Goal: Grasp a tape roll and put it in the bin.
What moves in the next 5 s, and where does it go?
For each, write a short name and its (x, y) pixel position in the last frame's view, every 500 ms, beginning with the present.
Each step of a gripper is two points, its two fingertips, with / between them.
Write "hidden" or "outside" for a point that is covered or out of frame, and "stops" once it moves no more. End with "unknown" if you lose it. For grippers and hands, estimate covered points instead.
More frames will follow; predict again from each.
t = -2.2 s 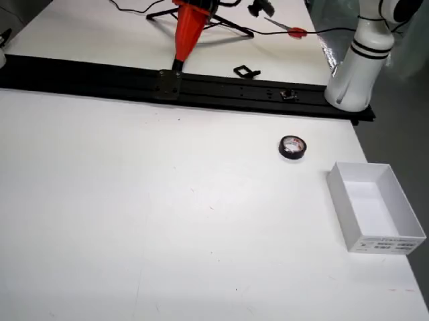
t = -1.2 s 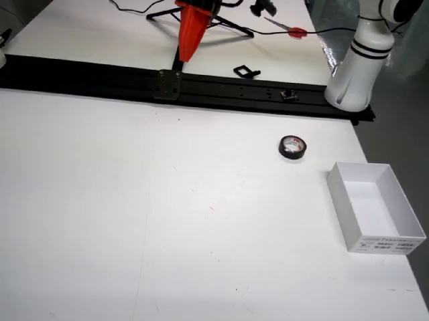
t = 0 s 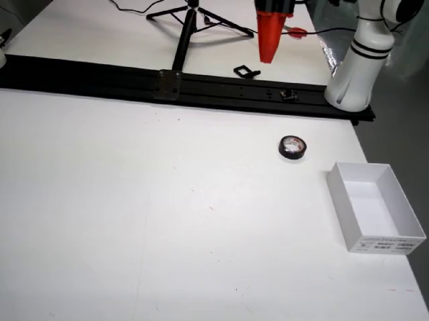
black tape roll: (292, 147) (292, 147) (292, 147) (292, 147) (292, 147) (292, 147) (292, 147) (292, 147) (293, 149) (307, 147) (327, 143)
gripper: (270, 57)/(268, 54) (287, 72)/(279, 64) (291, 93)/(280, 82) (295, 108)/(281, 95) (304, 125)/(288, 113) (305, 140)/(289, 128) (301, 144)/(285, 132) (297, 144)/(282, 133) (291, 142)/(284, 137) (287, 140)/(287, 139) (295, 131)/(295, 131)

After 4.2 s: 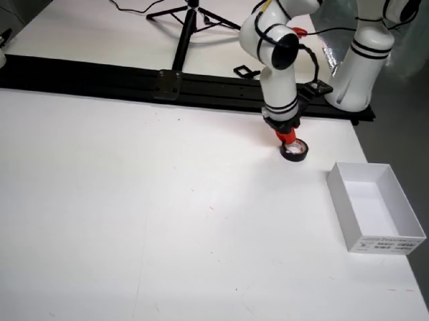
black tape roll: (294, 150) (315, 145) (335, 141) (352, 140) (352, 157) (353, 174) (352, 184) stops
gripper: (287, 140)/(286, 140) (289, 137)/(289, 136) (305, 126)/(304, 126) (349, 125)/(348, 125) (397, 131)/(396, 131) (416, 136)/(395, 131) (391, 137)/(378, 133) (333, 119)/(333, 119) (271, 79)/(271, 79) (233, 43)/(233, 43) (231, 36)/(231, 37)

